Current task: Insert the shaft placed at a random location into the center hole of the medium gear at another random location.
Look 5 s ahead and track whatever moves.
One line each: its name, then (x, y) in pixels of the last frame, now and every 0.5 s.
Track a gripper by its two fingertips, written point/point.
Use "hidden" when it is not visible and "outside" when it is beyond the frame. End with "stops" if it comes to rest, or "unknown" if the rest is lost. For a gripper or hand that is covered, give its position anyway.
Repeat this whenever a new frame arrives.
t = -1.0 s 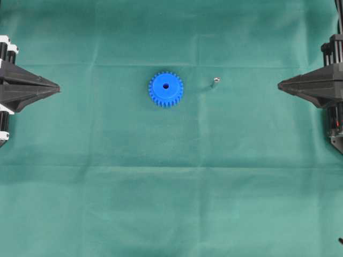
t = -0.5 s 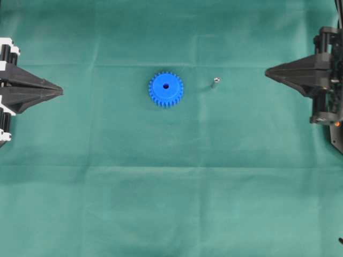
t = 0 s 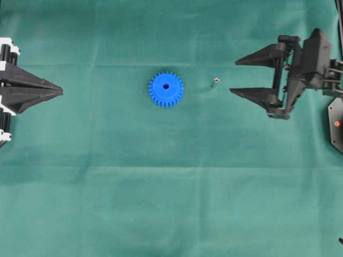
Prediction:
small metal shaft: (215, 82) (215, 82) (215, 82) (215, 82) (217, 77) (216, 74) (201, 75) (185, 76) (174, 78) (167, 78) (165, 80)
right gripper: (235, 63)/(230, 89) (221, 68)/(216, 92) (217, 72)/(214, 87) (213, 76)/(212, 82) (216, 71)/(214, 77) (215, 67)/(214, 74) (199, 69)/(197, 76) (183, 71)/(181, 77) (172, 72)/(170, 79) (164, 72)/(163, 79) (162, 74)/(160, 81)

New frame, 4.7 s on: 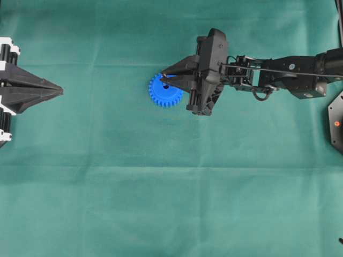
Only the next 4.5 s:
small metal shaft: (165, 79) (165, 81) (165, 84) (165, 85) stops
right gripper: (161, 72)/(160, 80) (162, 75)/(160, 82) (162, 79)/(161, 85) (162, 80)/(161, 87) (162, 79)/(160, 89) (163, 72)/(159, 93) (162, 62)/(156, 89) (172, 62)/(168, 90) (210, 63)/(206, 91) (227, 64)/(222, 92)

